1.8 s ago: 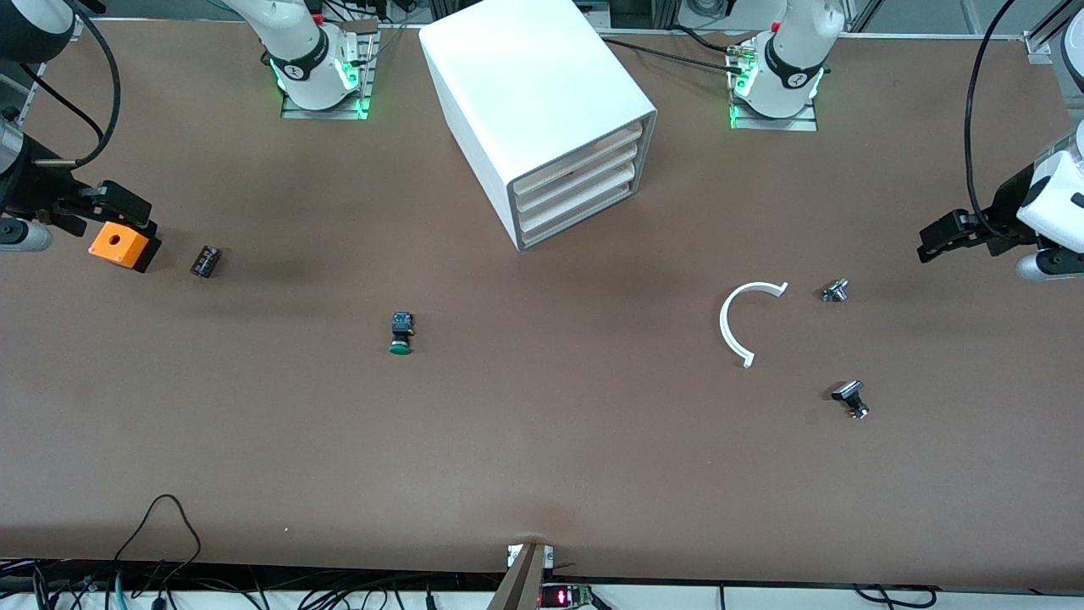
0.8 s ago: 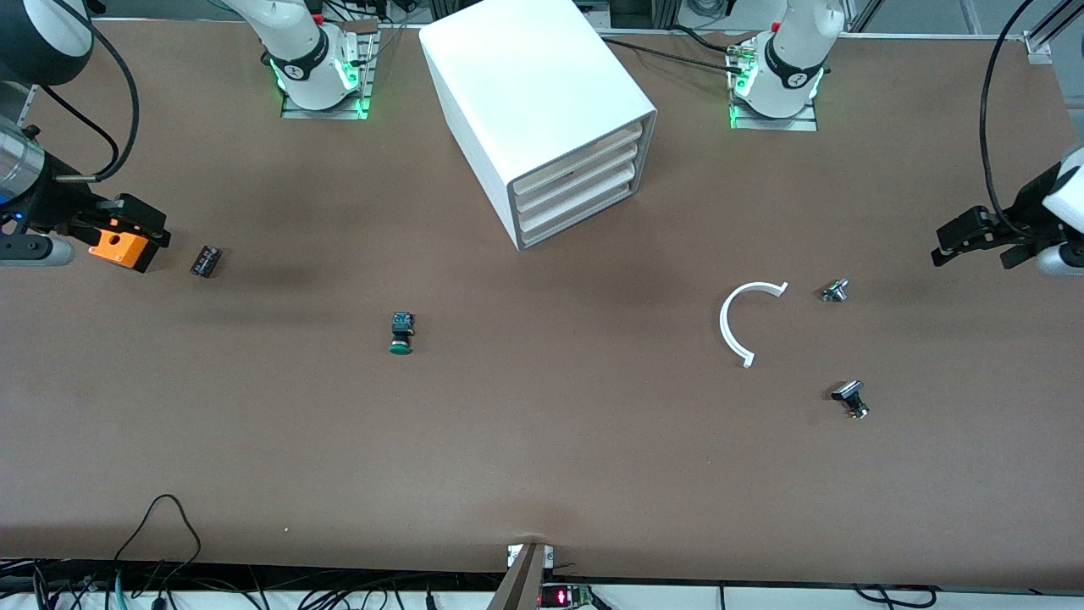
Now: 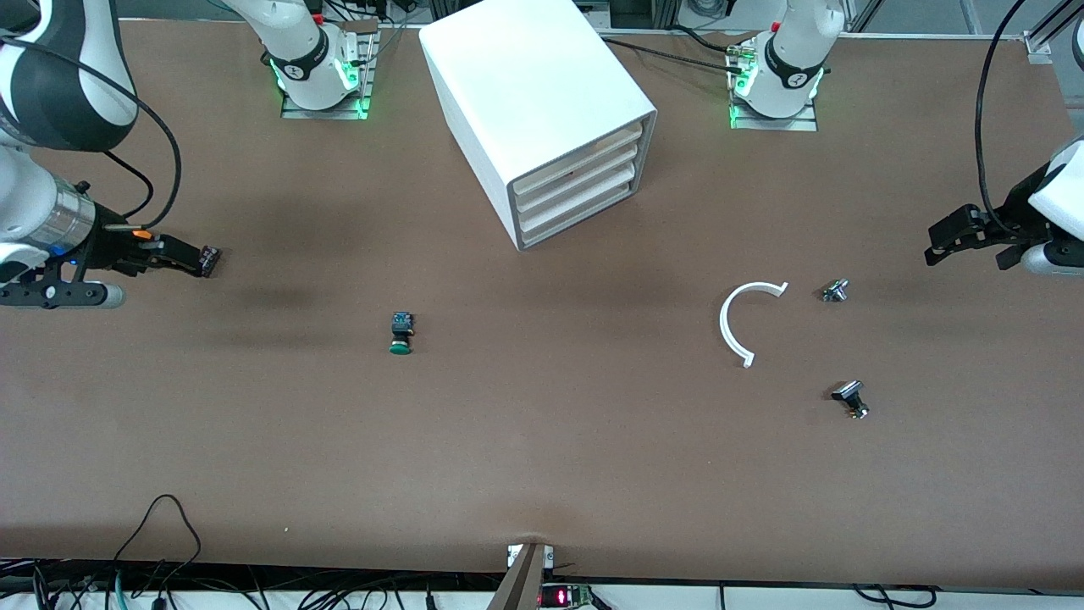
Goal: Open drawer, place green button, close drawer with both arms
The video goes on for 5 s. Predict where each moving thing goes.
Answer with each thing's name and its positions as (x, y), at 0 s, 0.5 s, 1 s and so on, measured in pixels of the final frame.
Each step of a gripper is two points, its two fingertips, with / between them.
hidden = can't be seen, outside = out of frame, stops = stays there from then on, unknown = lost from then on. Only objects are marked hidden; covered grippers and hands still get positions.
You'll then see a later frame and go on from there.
green push button: (401, 332) (401, 332) (401, 332) (401, 332) (401, 332) (401, 332) (401, 332) (401, 332) (401, 338) (400, 356) (426, 358)
white drawer: (554, 163) (554, 163) (554, 163) (554, 163) (554, 163) (554, 163) (554, 163) (554, 163) (573, 189) (599, 227) (601, 232)
robot's left gripper: (930, 259)/(997, 264) (912, 262)/(977, 267) (855, 264)/(907, 271) (756, 255)/(786, 261) (667, 216)/(686, 223) (621, 207)/(639, 215) (595, 197)/(612, 205) (577, 190)/(587, 193) (593, 216)/(598, 218) (628, 259)/(633, 261) (669, 303)/(697, 318)
robot's right gripper: (138, 271)/(197, 271) (191, 301)/(248, 296) (247, 320)/(301, 311) (300, 321)/(351, 313) (361, 324)/(409, 321) (378, 337)/(423, 335) (375, 336)/(419, 334) (379, 328)/(416, 328) (392, 330)/(410, 331) (374, 360)/(395, 356) (420, 357)/(440, 346)

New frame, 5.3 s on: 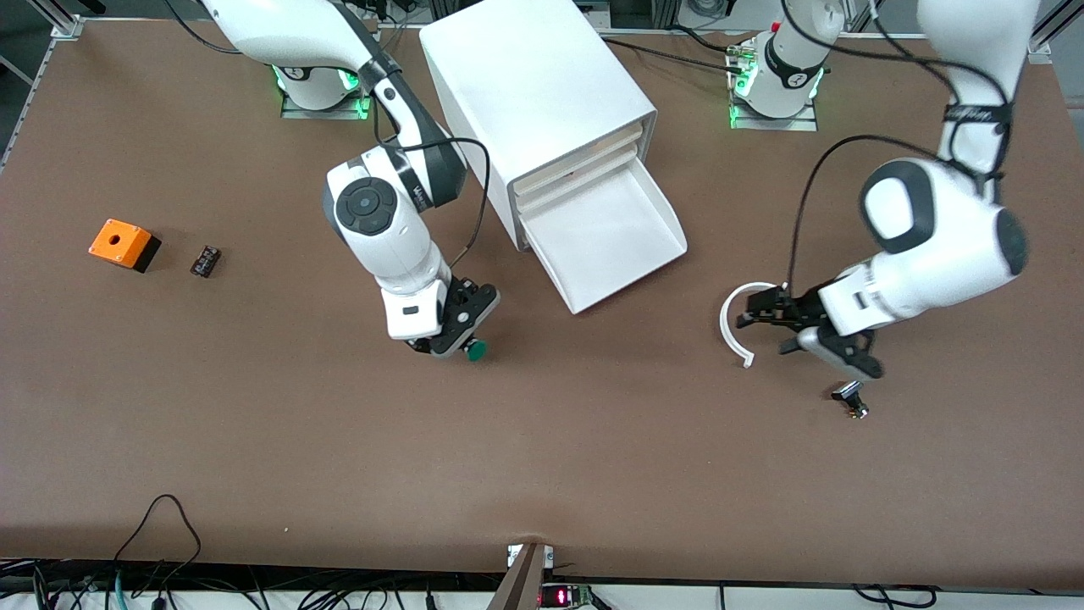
green push button: (464, 341) (515, 298) (567, 256) (597, 235) (597, 240) stops
robot's left gripper: (744, 325)/(785, 349) (880, 265)/(941, 294) (925, 222)/(998, 233) (931, 227)/(1000, 235) (932, 228)/(1001, 236) (932, 228)/(1001, 236) (932, 228)/(1001, 236) (928, 228)/(997, 237) (916, 236)/(982, 246) (897, 237)/(959, 247) (826, 268)/(884, 269)
robot's right gripper: (452, 347)/(467, 331) (533, 299)/(538, 279) (578, 254)/(576, 235) (589, 250)/(583, 232) (590, 256)/(584, 239) (593, 256)/(586, 238) (598, 266)/(587, 230) (597, 277)/(590, 236) (575, 288)/(577, 241) (527, 312)/(548, 262) (460, 333)/(506, 298)

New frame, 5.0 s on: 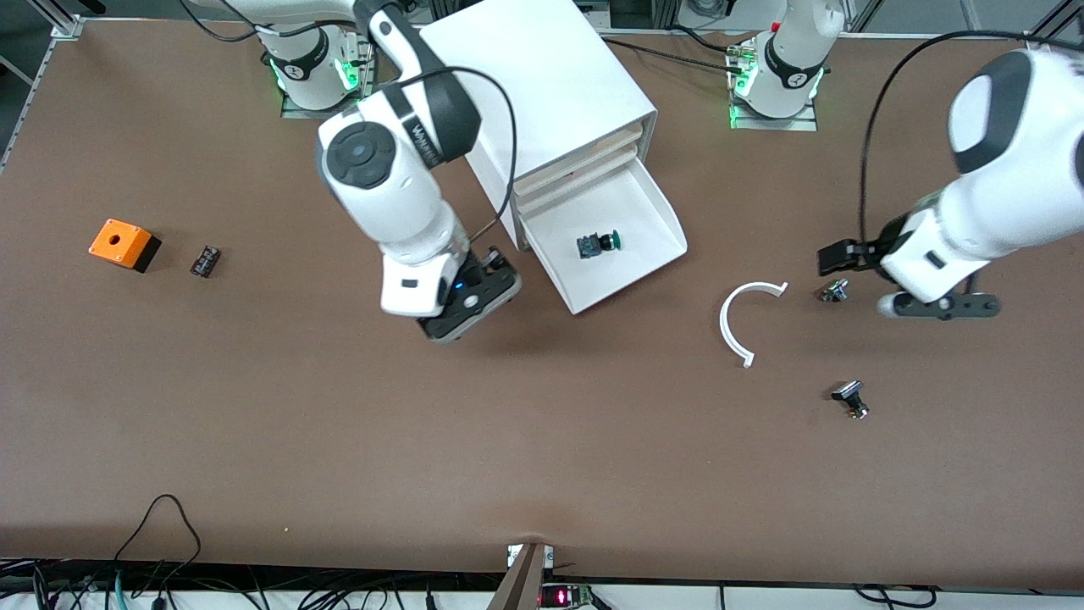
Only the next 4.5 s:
green push button: (598, 244) (598, 244) (598, 244) (598, 243) (579, 217) hidden hidden hidden hidden hidden
white drawer: (601, 232) (601, 232) (601, 232) (601, 232) (579, 201) (557, 168) stops
robot's left gripper: (823, 270)/(881, 270) (733, 301)/(783, 289) (666, 311)/(708, 295) (641, 291)/(681, 277) (604, 255)/(644, 242) (574, 214)/(614, 204) (573, 210)/(612, 201) (575, 219)/(616, 214) (707, 301)/(752, 298) (848, 247)/(907, 243)
robot's right gripper: (456, 334)/(503, 299) (361, 326)/(415, 313) (238, 314)/(297, 316) (132, 298)/(194, 303) (79, 279)/(145, 282) (80, 251)/(145, 255) (86, 229)/(150, 233) (88, 219)/(151, 222) (79, 220)/(143, 225) (76, 219)/(139, 223)

